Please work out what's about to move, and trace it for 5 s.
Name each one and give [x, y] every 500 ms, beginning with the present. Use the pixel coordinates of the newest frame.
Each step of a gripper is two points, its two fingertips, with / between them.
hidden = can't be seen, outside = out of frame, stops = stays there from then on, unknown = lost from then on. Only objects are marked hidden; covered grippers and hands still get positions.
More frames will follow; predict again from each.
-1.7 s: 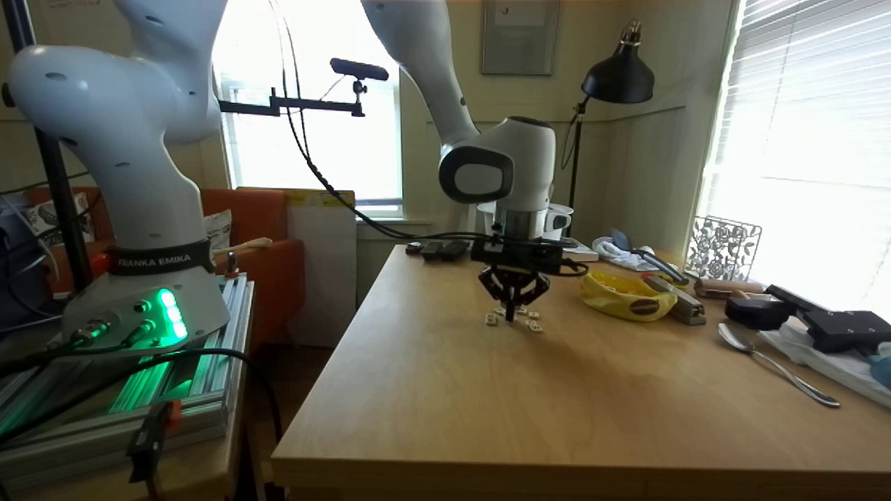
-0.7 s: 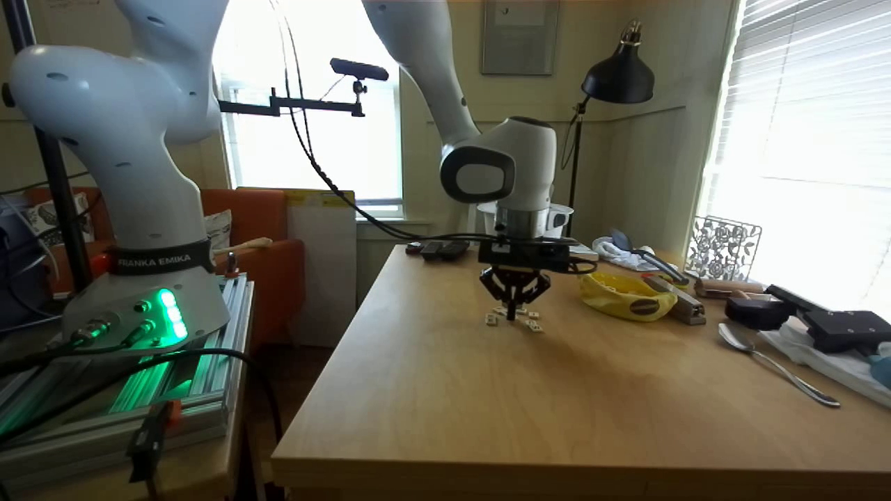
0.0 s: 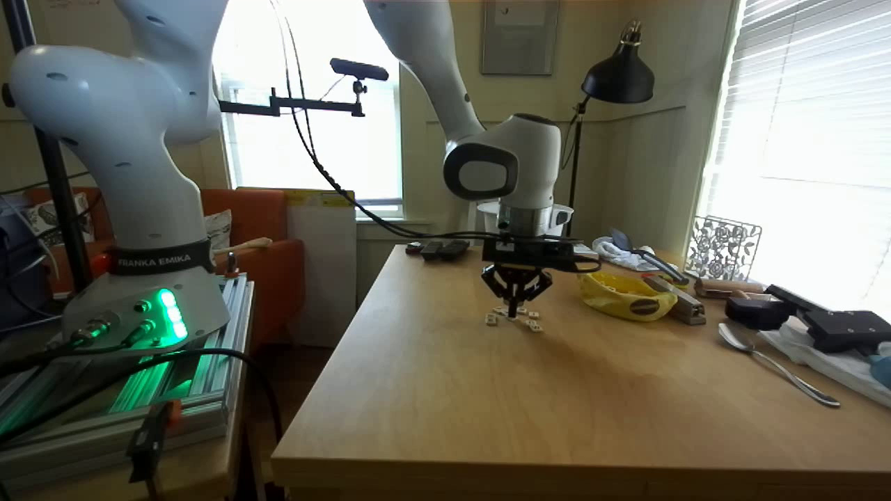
cream letter tile: [491, 321] [491, 321] [491, 321] [491, 321] [491, 321] [493, 322] [497, 324] [509, 328] [511, 328] [515, 326] [517, 323]
gripper: [512, 315]/[512, 315] [518, 302]/[517, 302] [507, 302]/[506, 302] [492, 313]/[492, 313] [489, 317]/[489, 317] [491, 319]/[491, 319] [498, 322]/[498, 322] [510, 331]/[510, 331] [511, 328]/[511, 327] [514, 324]/[514, 324] [517, 322]/[517, 321]

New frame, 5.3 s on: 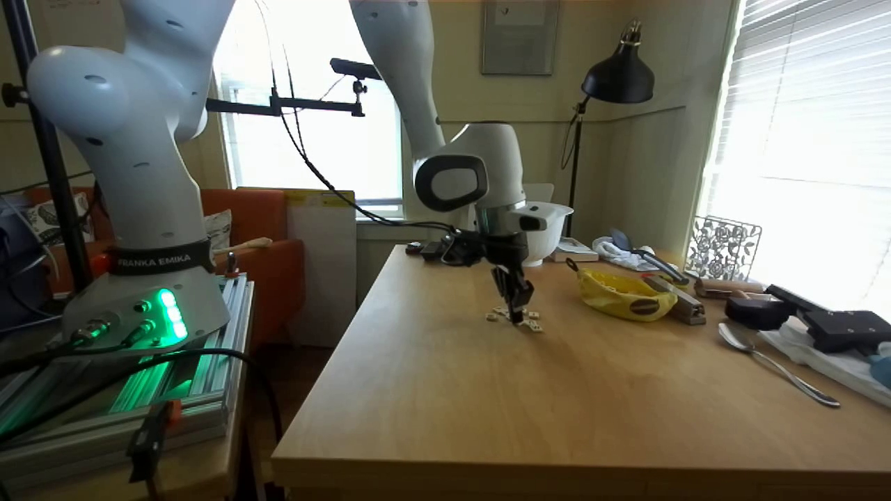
gripper: [517, 320]/[517, 320] [516, 319]/[516, 319] [516, 319]/[516, 319] [516, 317]/[515, 317] [519, 306]/[518, 306] [504, 306]/[504, 305] [491, 313]/[491, 313] [488, 320]/[488, 320] [495, 327]/[494, 326] [493, 314]/[493, 314] [490, 312]/[490, 311]

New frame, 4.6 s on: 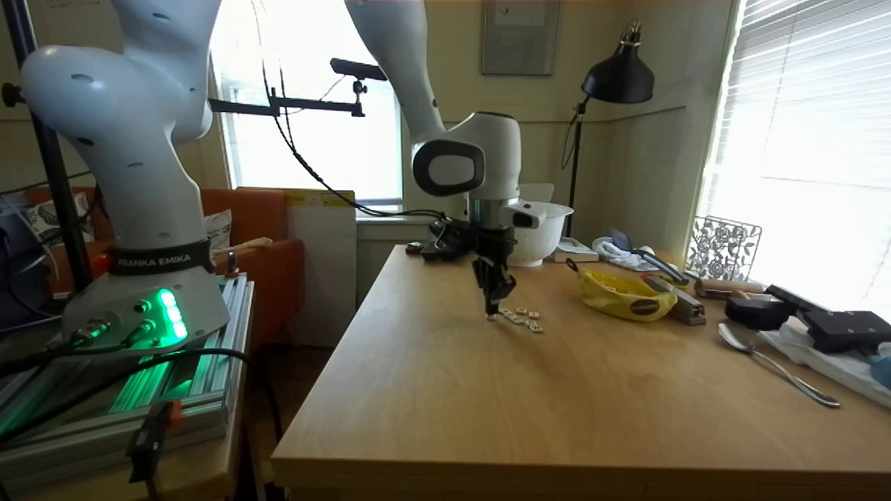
cream letter tile: [536, 328] [536, 328] [536, 328] [536, 328] [541, 328] [549, 328] stops
gripper: [493, 313]/[493, 312] [490, 312]/[490, 312] [494, 316]/[493, 316] [507, 324]/[507, 324] [521, 325]/[521, 325] [536, 324]/[536, 324] [541, 324]/[541, 324] [535, 326]/[535, 326] [532, 323]/[532, 322] [526, 316]/[526, 316] [522, 311]/[521, 311]

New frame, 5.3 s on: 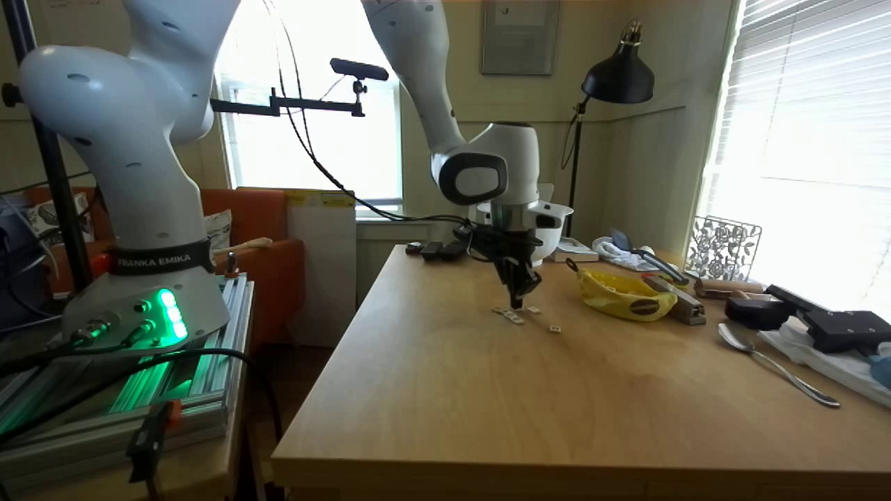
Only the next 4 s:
gripper: [518, 307]/[517, 307] [513, 303]/[513, 303] [512, 302]/[511, 302] [516, 297]/[515, 297] [513, 302]/[512, 301] [512, 303]/[511, 303] [520, 302]/[509, 296] [527, 298]/[500, 284] [526, 294]/[495, 279]

